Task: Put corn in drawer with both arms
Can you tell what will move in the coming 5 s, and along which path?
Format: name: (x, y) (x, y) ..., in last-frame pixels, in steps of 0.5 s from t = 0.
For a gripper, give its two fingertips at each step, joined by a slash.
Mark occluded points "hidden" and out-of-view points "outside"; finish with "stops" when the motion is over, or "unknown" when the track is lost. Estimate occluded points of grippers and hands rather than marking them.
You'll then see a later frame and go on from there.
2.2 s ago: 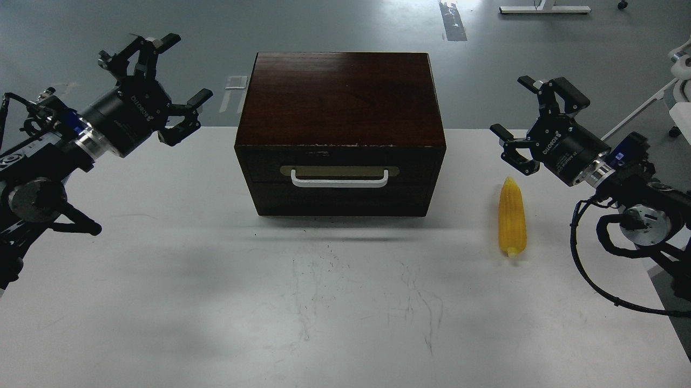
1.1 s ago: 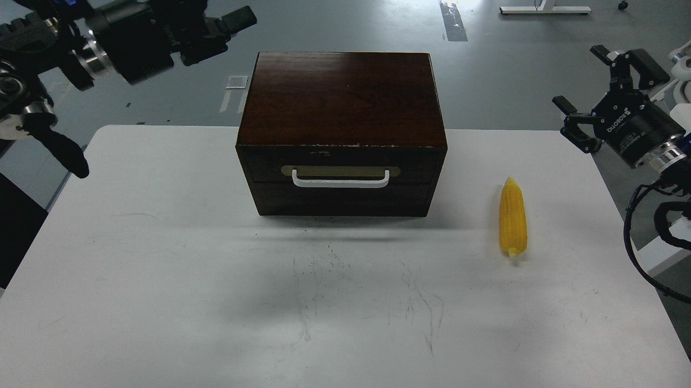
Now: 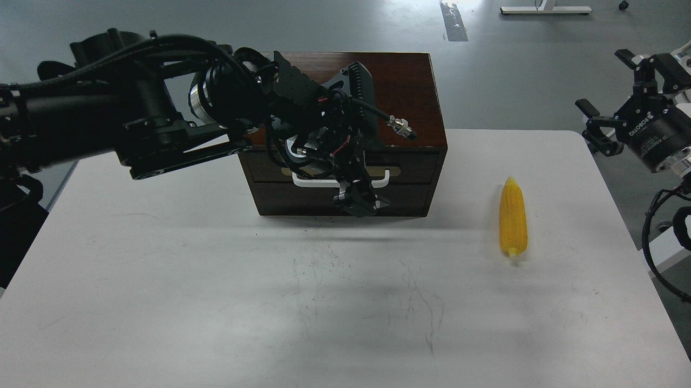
dark wooden drawer with white handle: (340, 168) (340, 168) (340, 168) (340, 168) (340, 168) (340, 171) (341, 183) (341, 195) stops
robot's left gripper: (380, 203)/(374, 152) (359, 221)/(357, 172) (349, 213)/(346, 165) (344, 223)/(340, 177) (346, 225)/(342, 179) (348, 234)/(346, 187) (350, 264)/(353, 214) (354, 304)/(364, 249) (374, 305)/(382, 246) (439, 58)/(412, 76) outside/(250, 15)
robot's right gripper: (621, 55)/(582, 101) (620, 57)/(582, 103) (619, 62)/(581, 107) (618, 63)/(581, 108) (620, 63)/(582, 108) (625, 62)/(586, 107) (627, 62)/(588, 107) (626, 63)/(587, 108) (634, 62)/(595, 107) (642, 58)/(602, 104) (642, 58)/(601, 104)

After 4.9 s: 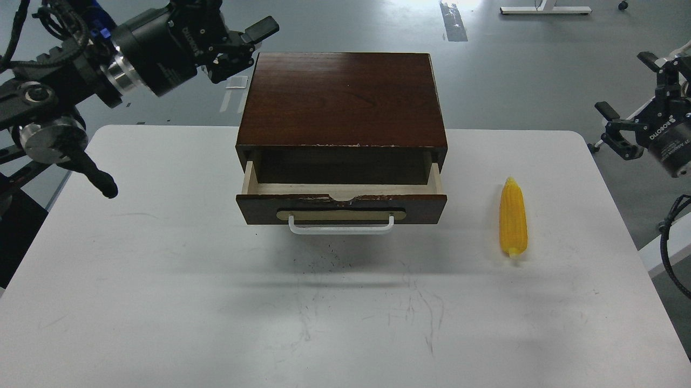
yellow corn cob: (512, 218) (512, 218) (512, 218) (512, 218) (512, 218) (507, 179) (498, 104) (446, 64) (364, 110) (343, 144) (349, 171)
robot's left gripper: outside/(278, 18) (175, 20)/(211, 72) (177, 27)/(212, 78) (180, 26)/(215, 77) (179, 25)/(215, 76) (179, 25)/(215, 76) (178, 24)/(214, 75) (171, 18)/(209, 70) (170, 15)/(207, 68) (165, 13)/(203, 66) (160, 12)/(199, 65)
robot's right gripper: (643, 57)/(602, 103) (639, 72)/(600, 117) (588, 131)/(601, 159) (527, 195)/(557, 205) (500, 212)/(531, 219) (508, 229)/(515, 230) (513, 165)/(517, 165) (432, 83)/(436, 80) (385, 124)/(387, 118) (369, 167)/(369, 155) (368, 184)/(369, 147)

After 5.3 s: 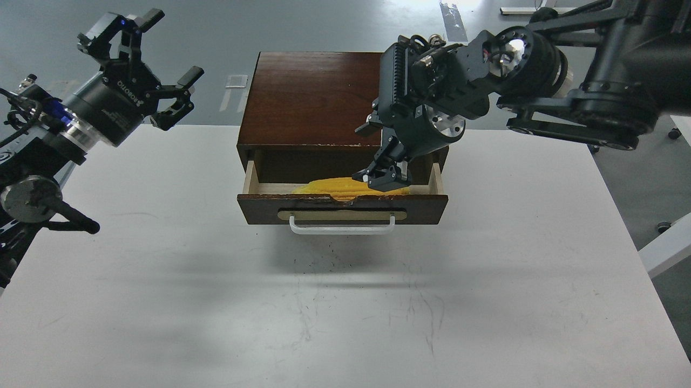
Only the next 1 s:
robot's left gripper: (160, 12)/(199, 66) (161, 11)/(200, 64) (170, 26)/(208, 78)
robot's right gripper: (366, 184)/(368, 139) (347, 52)/(382, 38) outside/(480, 44)

